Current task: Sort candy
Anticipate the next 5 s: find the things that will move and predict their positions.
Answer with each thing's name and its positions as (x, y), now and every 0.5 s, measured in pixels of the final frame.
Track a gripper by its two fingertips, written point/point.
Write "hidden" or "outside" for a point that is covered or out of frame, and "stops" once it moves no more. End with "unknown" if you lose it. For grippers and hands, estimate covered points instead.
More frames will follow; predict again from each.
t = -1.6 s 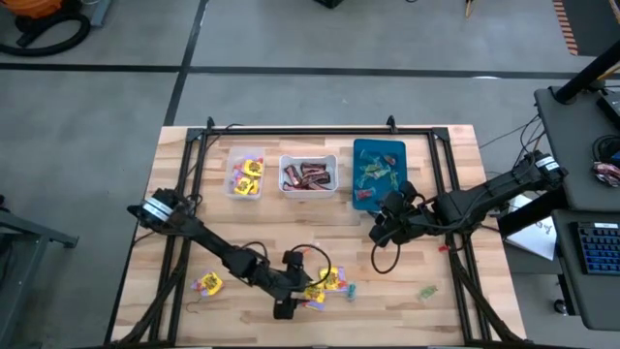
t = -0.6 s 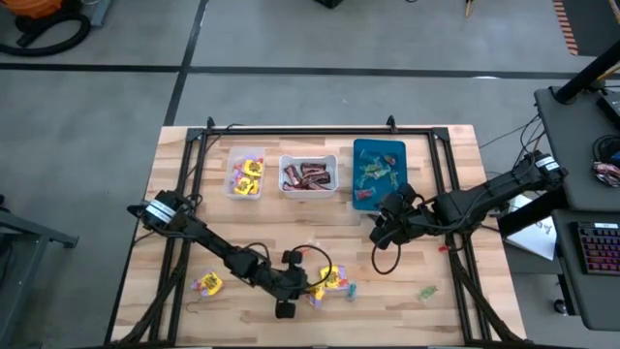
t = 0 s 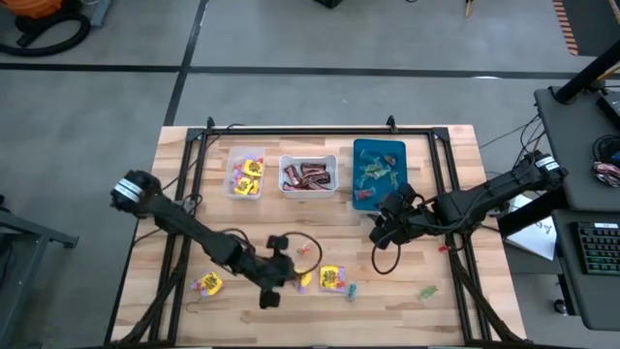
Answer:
yellow and purple candy packet: (302, 280) hidden hidden hidden hidden hidden (244, 165) stops
robot's left gripper: (297, 275)/(296, 278) (266, 202)/(267, 204) (236, 159)/(237, 161) (236, 158)/(238, 160) (238, 162)/(240, 164) (235, 164)/(245, 172) (257, 196)/(264, 208) (287, 233)/(289, 248) (302, 244)/(305, 259) (302, 241)/(306, 255) (302, 245)/(304, 252)

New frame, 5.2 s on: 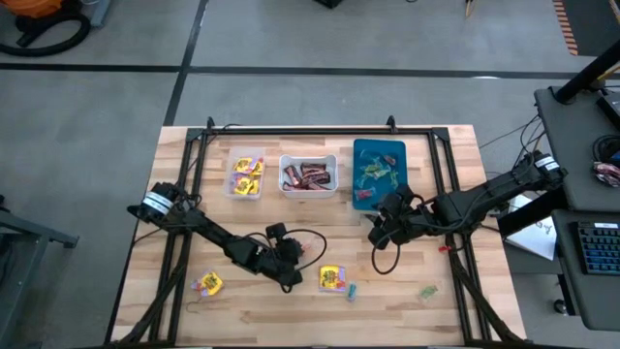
pink wrapped hard candy: (305, 249) (311, 248) (322, 238) (330, 232) (332, 231) (337, 231) (341, 232) (345, 233) (346, 231) (346, 228) (361, 200)
robot's left gripper: (302, 247)/(303, 250) (313, 248)/(314, 249) (322, 237)/(322, 238) (329, 236)/(329, 237) (330, 233)/(330, 233) (335, 234)/(335, 235) (345, 233)/(345, 234) (344, 231)/(344, 232) (342, 231)/(345, 236) (341, 230)/(347, 245) (332, 225)/(340, 240)
robot's right gripper: (366, 215)/(371, 208) (354, 231)/(357, 222) (350, 237)/(352, 229) (350, 235)/(351, 227) (350, 235)/(351, 227) (349, 235)/(351, 227) (348, 235)/(350, 227) (350, 231)/(350, 231) (350, 231)/(350, 231) (349, 223)/(349, 223) (361, 196)/(361, 196)

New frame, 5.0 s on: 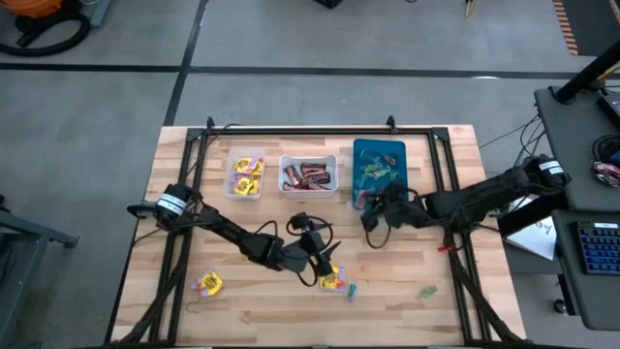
yellow and purple candy packet: (207, 284) (207, 284) (207, 284) (207, 284) (207, 284) (208, 284) (208, 284) hidden hidden hidden (254, 171)
pink wrapped hard candy: (361, 200) (373, 195) (376, 194) hidden hidden hidden hidden hidden hidden hidden hidden
robot's left gripper: (332, 225)/(340, 240) (333, 230)/(340, 246) (317, 243)/(319, 261) (264, 266)/(268, 282) (209, 270)/(219, 284) (205, 275)/(215, 288) (207, 276)/(212, 283) (222, 283)/(222, 283) (254, 272)/(254, 272) (264, 219)/(264, 219) (252, 173)/(252, 173)
robot's right gripper: (361, 196)/(361, 196) (376, 184)/(376, 184) (371, 187)/(375, 184) (367, 189)/(374, 183) (366, 191)/(373, 186) (366, 192)/(373, 186) (366, 193)/(373, 188) stops

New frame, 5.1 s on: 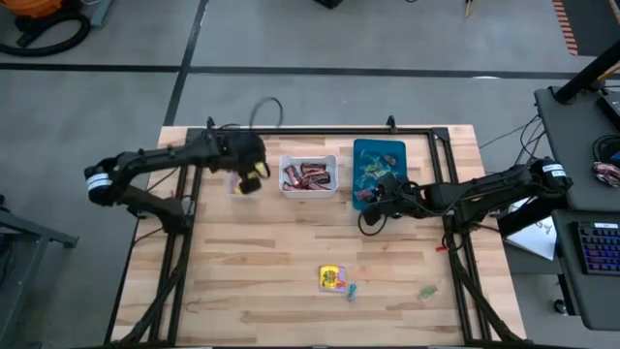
robot's left gripper: (252, 165)/(252, 165) (248, 163)/(248, 163) (246, 162)/(251, 166) (258, 172)/(263, 178) (272, 196)/(276, 204) (273, 203)/(277, 211) (275, 205)/(279, 214) (275, 206)/(280, 214) (278, 208)/(283, 216) (283, 215)/(287, 223) (285, 220)/(289, 228)
robot's right gripper: (364, 197)/(370, 192) (361, 197)/(367, 191) (357, 215)/(361, 209) (380, 267)/(381, 260) (421, 295)/(421, 288) (428, 301)/(427, 292) (431, 297)/(430, 287) (431, 298)/(429, 283) (430, 297)/(430, 295) (410, 291)/(410, 291) (371, 220)/(371, 220)

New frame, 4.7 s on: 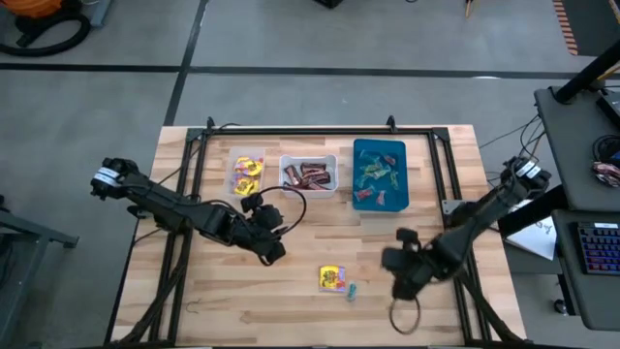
robot's left gripper: (283, 217)/(287, 226) (286, 222)/(289, 231) (285, 231)/(289, 239) (287, 234)/(291, 243) (296, 241)/(299, 250) (317, 260)/(319, 270) (326, 270)/(327, 280) (328, 267)/(329, 282) (327, 266)/(329, 287) (333, 266)/(334, 288) (330, 261)/(331, 279)
robot's right gripper: (390, 270)/(390, 270) (371, 193)/(371, 192) (384, 159)/(386, 157) (379, 164)/(386, 158) (366, 195)/(371, 188) (361, 228)/(363, 219) (364, 240)/(366, 231) (365, 251)/(367, 240) stops

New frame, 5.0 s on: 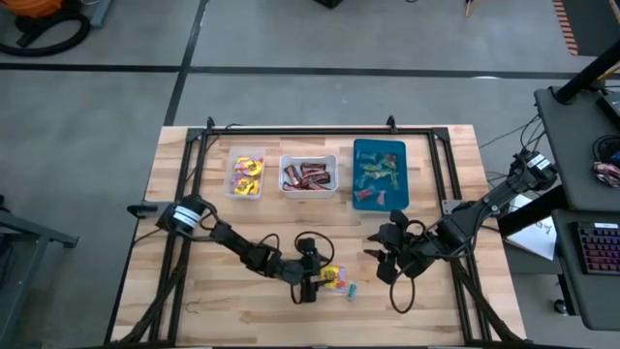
yellow and purple candy packet: (332, 277) (330, 275) (329, 272) (310, 249) (268, 202) (242, 179) (242, 178) (243, 181) stops
robot's left gripper: (330, 261)/(331, 279) (330, 268)/(330, 276) (329, 270)/(329, 273) (317, 254)/(317, 257) (260, 190)/(261, 192) (232, 179)/(234, 180) (234, 174)/(237, 175) (232, 173)/(239, 177) (257, 196)/(263, 201) (268, 226)/(272, 233) (270, 231)/(274, 239)
robot's right gripper: (365, 251)/(368, 240) (364, 251)/(367, 241) (364, 251)/(367, 241) (364, 251)/(366, 242) (363, 249)/(366, 241) (363, 249)/(366, 240) (363, 249)/(366, 240) (363, 249)/(366, 241) (362, 263)/(363, 254) (362, 280)/(360, 270) (361, 290)/(358, 281)

